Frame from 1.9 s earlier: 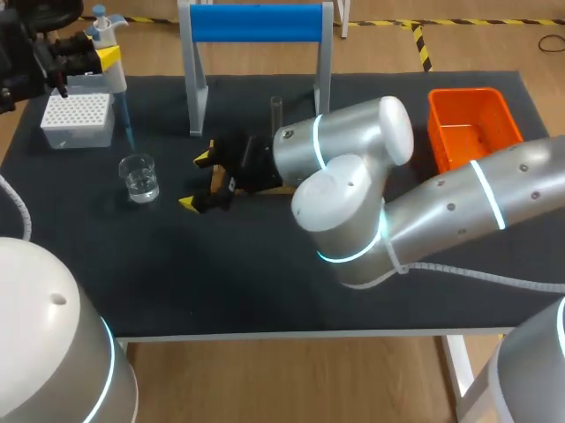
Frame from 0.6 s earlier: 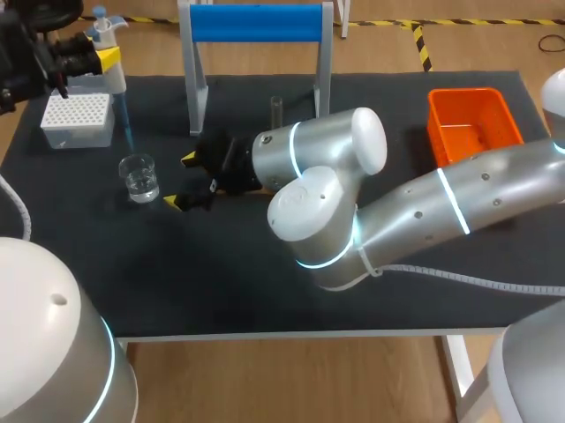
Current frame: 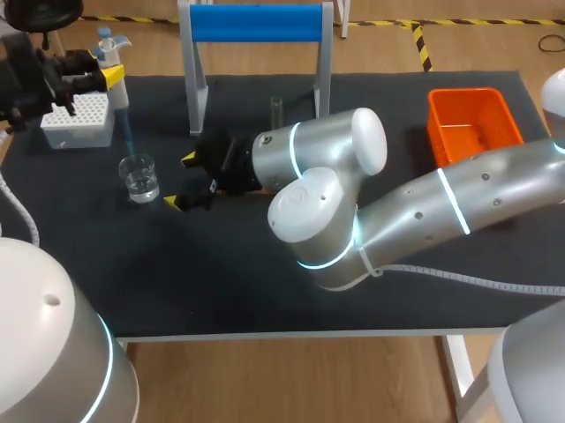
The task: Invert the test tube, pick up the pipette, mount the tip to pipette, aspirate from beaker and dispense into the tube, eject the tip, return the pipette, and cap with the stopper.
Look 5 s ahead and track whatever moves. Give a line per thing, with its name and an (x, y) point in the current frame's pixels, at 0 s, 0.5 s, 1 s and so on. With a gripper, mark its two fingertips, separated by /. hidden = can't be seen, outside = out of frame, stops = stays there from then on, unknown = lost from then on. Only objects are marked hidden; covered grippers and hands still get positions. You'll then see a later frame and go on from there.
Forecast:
white and blue pipette with blue tip: (117, 93) (123, 103) (123, 108) (123, 114) (124, 119) stops
robot's left gripper: (116, 57)/(122, 66) (123, 69)/(129, 77) (124, 78)/(130, 86) (122, 84)/(128, 91) (121, 86)/(127, 93) (121, 87)/(127, 93) (119, 85)/(125, 92) (121, 88)/(127, 95) stops
robot's right gripper: (165, 200)/(180, 167) (165, 201)/(180, 167) (165, 201)/(180, 167) (165, 201)/(180, 167) (165, 201)/(180, 167) (165, 201)/(180, 167) (165, 201)/(180, 167) (165, 201)/(180, 167) (165, 201)/(180, 167) (163, 195)/(179, 161) (165, 176)/(177, 140)

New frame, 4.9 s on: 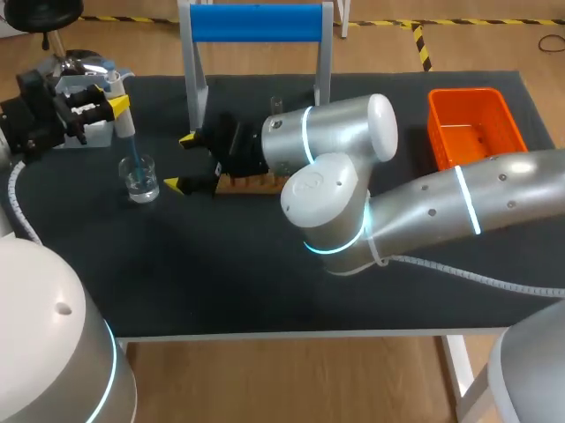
robot's right gripper: (165, 183)/(178, 148) (164, 140)/(174, 101) (177, 95)/(180, 71) (165, 49)/(165, 49) (136, 42)/(135, 42) (112, 47)/(112, 47) (100, 58)/(100, 58) (93, 59)/(93, 59) (92, 63)/(92, 63) (93, 68)/(93, 68) (97, 77)/(97, 77)

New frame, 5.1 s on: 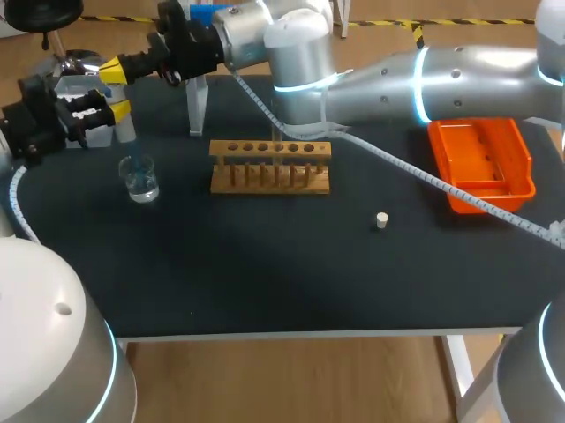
robot's right gripper: (97, 78)/(97, 78) (93, 61)/(91, 57) (141, 61)/(131, 33) (215, 79)/(209, 48) (259, 94)/(253, 63) (277, 110)/(269, 80) (283, 126)/(274, 97) (276, 137)/(269, 108) (268, 141)/(263, 110) (264, 140)/(264, 109) (260, 140)/(260, 108)

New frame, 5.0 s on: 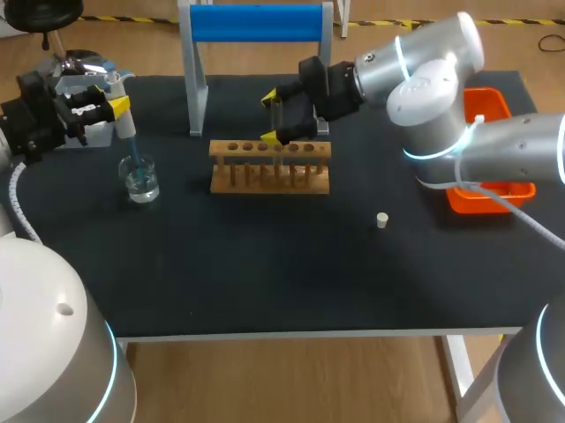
white and blue pipette with blue tip: (123, 122) (123, 122) (123, 122) (124, 107) (125, 92) (149, 63) (172, 35) (207, 13) (242, 7) (258, 7) (267, 8)
robot's left gripper: (121, 90)/(127, 97) (121, 90)/(127, 97) (121, 90)/(127, 97) (119, 76)/(126, 84) (125, 57)/(132, 65) (138, 31)/(146, 39) outside outside outside outside outside

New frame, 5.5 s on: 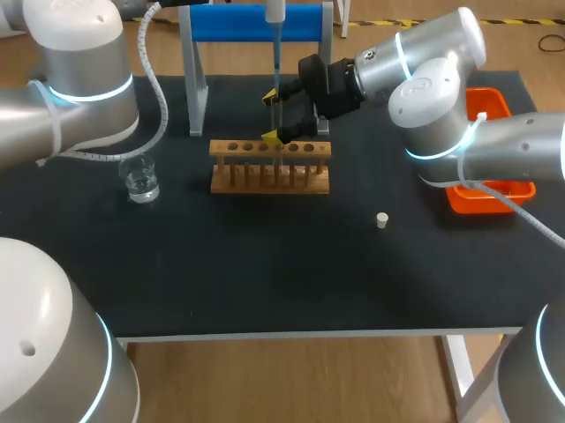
white and blue pipette with blue tip: (275, 8) (277, 12) (278, 17) (277, 20) (275, 20) (277, 15) (281, 13) (281, 16) (280, 19) (278, 21) (282, 24)

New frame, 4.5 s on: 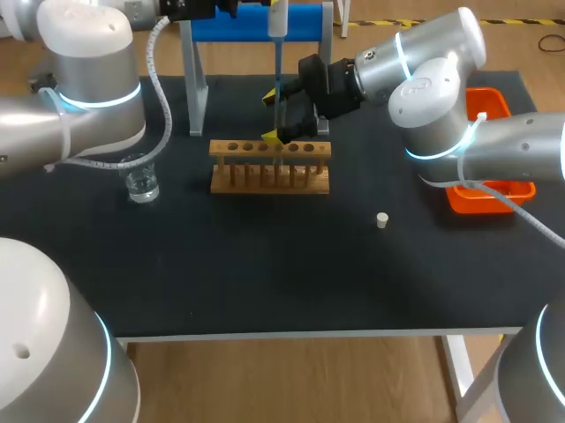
white and blue pipette with blue tip: (278, 21) (282, 24) (282, 26) (278, 25) (280, 27) (278, 30) (277, 33) (276, 36) (276, 40) (277, 44) (277, 47)
robot's left gripper: outside outside outside outside outside outside outside outside/(287, 1) outside/(287, 5) (284, 3)/(288, 9) (284, 7)/(288, 14)

